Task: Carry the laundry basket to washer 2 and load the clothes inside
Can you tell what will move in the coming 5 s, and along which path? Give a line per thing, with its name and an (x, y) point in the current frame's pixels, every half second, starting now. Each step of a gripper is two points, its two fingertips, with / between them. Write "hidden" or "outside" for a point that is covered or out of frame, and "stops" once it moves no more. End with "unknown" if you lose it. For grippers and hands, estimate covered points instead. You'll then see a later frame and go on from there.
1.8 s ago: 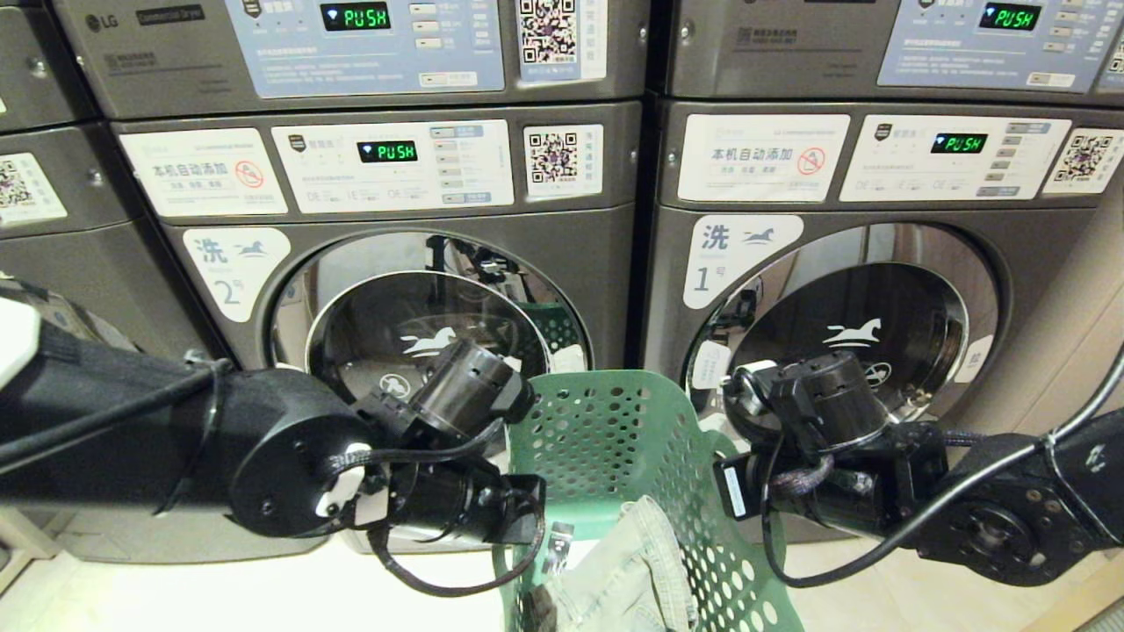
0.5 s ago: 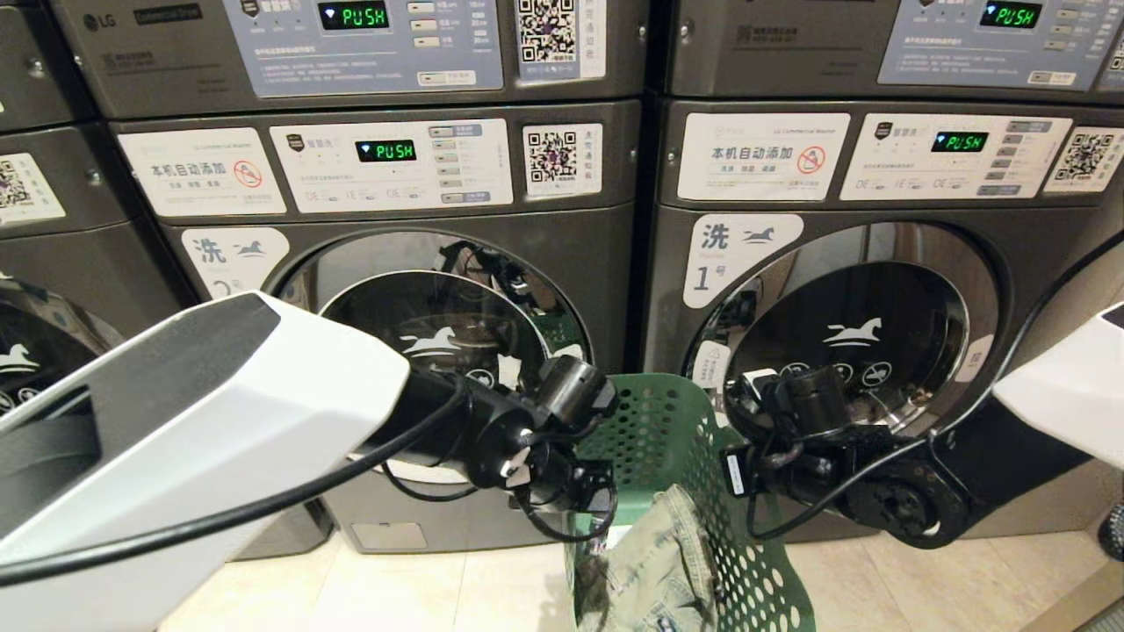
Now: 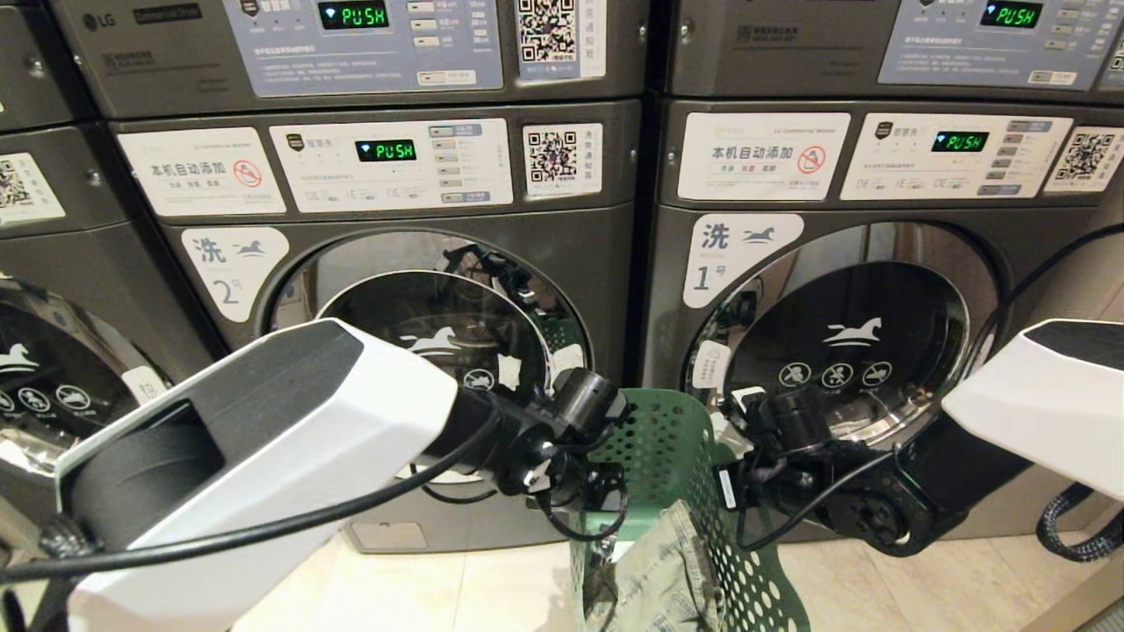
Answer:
green perforated laundry basket: (680, 542) (674, 542) (673, 538) (674, 530) (676, 521) (676, 511) (676, 500) stops
grey-green patterned garment: (657, 585) (651, 583) (650, 577) (650, 566) (649, 550) (648, 532) (646, 515) stops
round chrome-rimmed washer door: (430, 355) (430, 355) (423, 337) (404, 308) (384, 275) (361, 240) (328, 205) (321, 198) stops
robot's right gripper: (727, 467)/(732, 466) (726, 479)/(731, 478) (724, 476)/(729, 475) (724, 468)/(729, 467) (726, 474)/(731, 473) (729, 477)/(734, 476) (730, 479)/(735, 478) (735, 491)/(741, 490) (742, 501)/(747, 500) stops

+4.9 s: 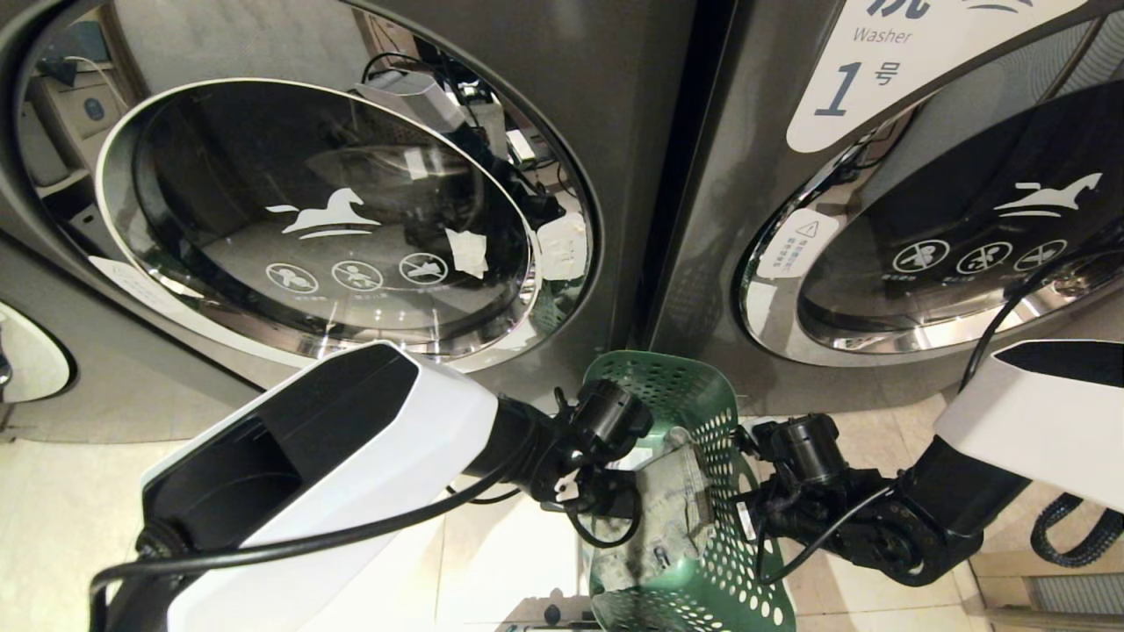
robot's left gripper: (604, 503)/(609, 503) (602, 501)/(607, 502) (584, 506)/(613, 507) (562, 491)/(621, 491) (495, 502)/(556, 506) (336, 537)/(340, 536) outside outside outside outside outside
robot's right gripper: (746, 503)/(751, 502) (747, 495)/(752, 494) (736, 507)/(769, 495) (737, 523)/(795, 500) (784, 545)/(845, 517) (905, 576)/(908, 575) (1032, 629)/(1037, 628) outside outside outside outside

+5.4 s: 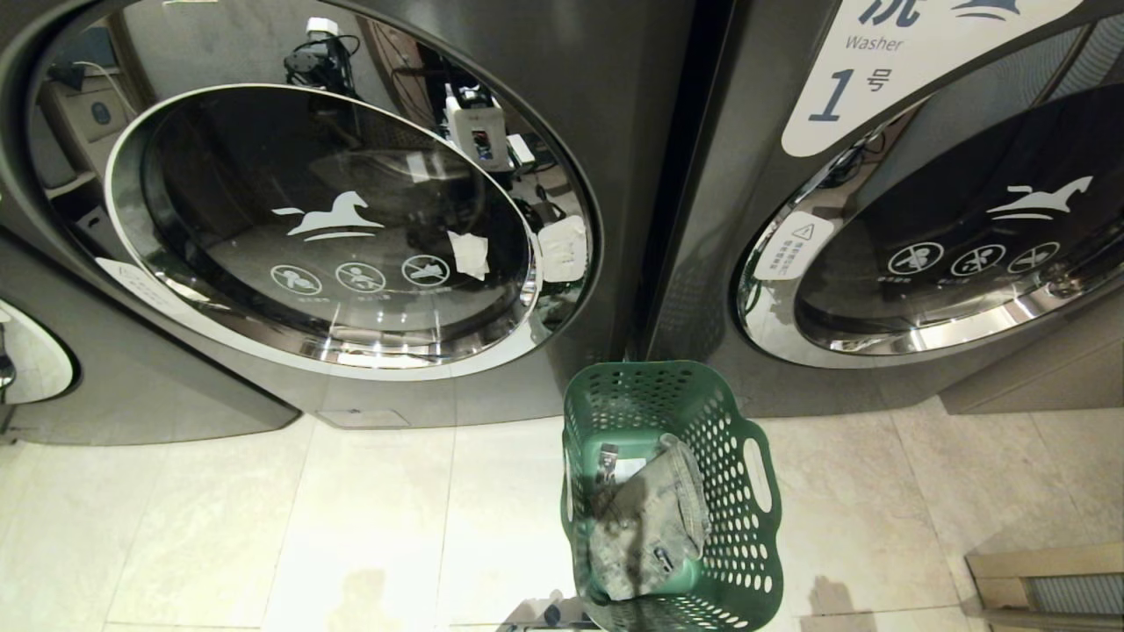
green perforated laundry basket: (671, 497) (671, 497) (671, 497) (671, 497) (671, 497) (671, 497) (640, 496) (576, 496) (530, 498) (520, 499) (520, 499)
grey-green patterned garment: (646, 520) (646, 520) (646, 520) (646, 520) (646, 520) (646, 520) (628, 518) (584, 519) (550, 520) stops
round chrome-rimmed washer door: (323, 200) (323, 200) (323, 200) (323, 200) (323, 200) (323, 200) (288, 200) (215, 204) (161, 208) (149, 209) (149, 209)

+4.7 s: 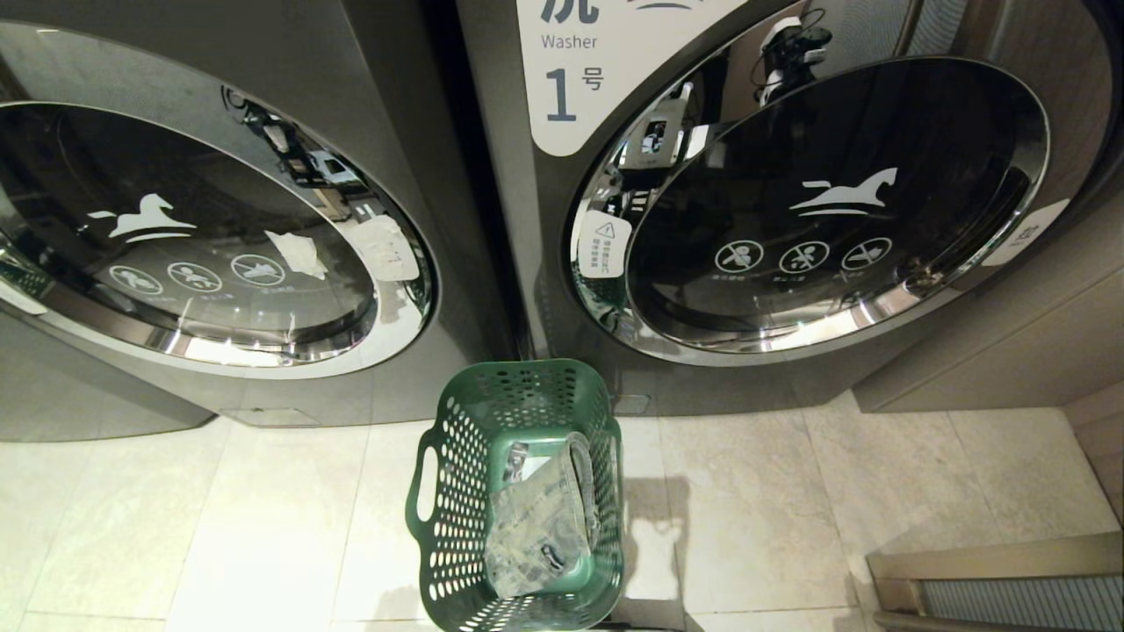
robot's left gripper: outside (0, 609)/(4, 611) (242, 447)/(245, 447) (318, 349)/(356, 356) (311, 303)/(362, 331) (318, 307)/(368, 343) (317, 296)/(367, 332) (324, 284)/(373, 318) (337, 272)/(384, 303) (352, 262)/(400, 292) (369, 262)/(414, 290)

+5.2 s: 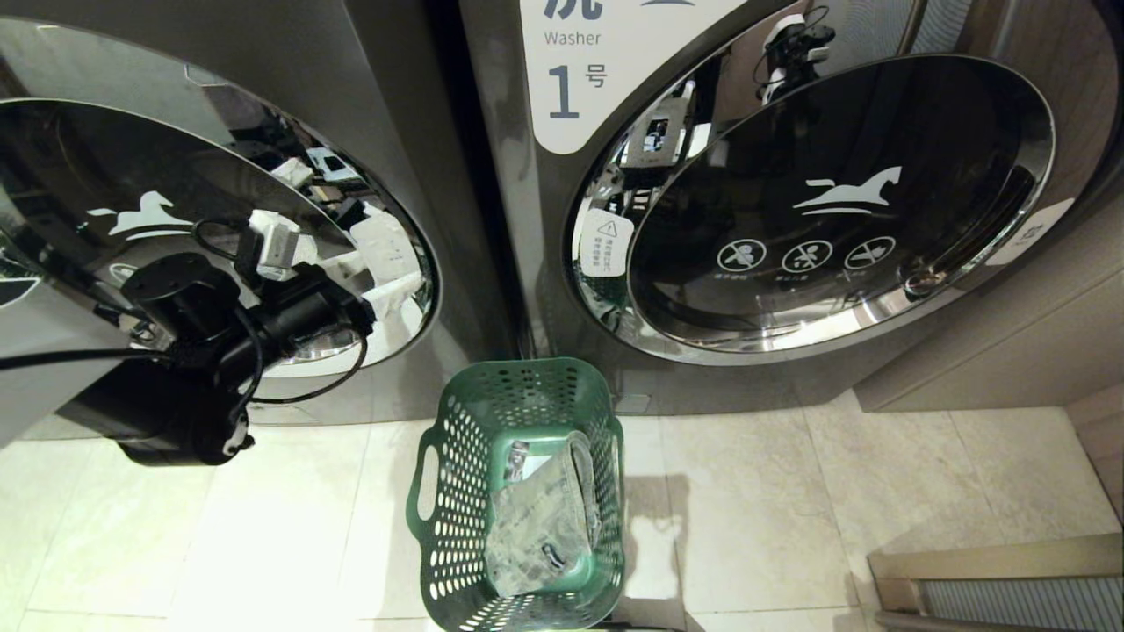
round chrome-rimmed washer door: (149, 209) (149, 209) (149, 209) (149, 210) (148, 212) (147, 214) (145, 218) (138, 234) (135, 239) (123, 253) (117, 278)
robot's left gripper: (374, 251)/(416, 277) (383, 254)/(422, 282) (396, 266)/(430, 301) (422, 280)/(452, 317) (426, 287)/(456, 324) (434, 292)/(459, 333) (437, 300)/(458, 345) (432, 321)/(446, 373) (424, 329)/(442, 374) (347, 337)/(368, 371) (278, 333)/(308, 362)

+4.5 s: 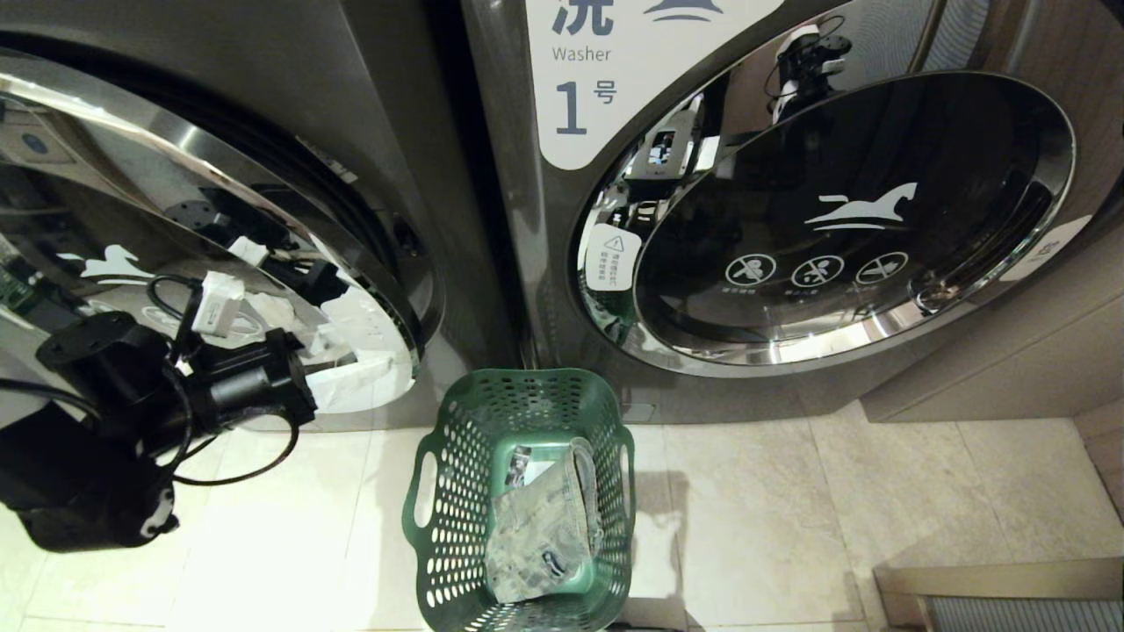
round chrome-rimmed washer door: (123, 251) (118, 277) (112, 302) (99, 349) (70, 439) (37, 480) (24, 493) (13, 503) (20, 496) (25, 492) (13, 513)
robot's left gripper: (355, 335)/(376, 370) (285, 334)/(314, 364) (69, 251)/(114, 281) outside outside outside outside outside outside outside outside

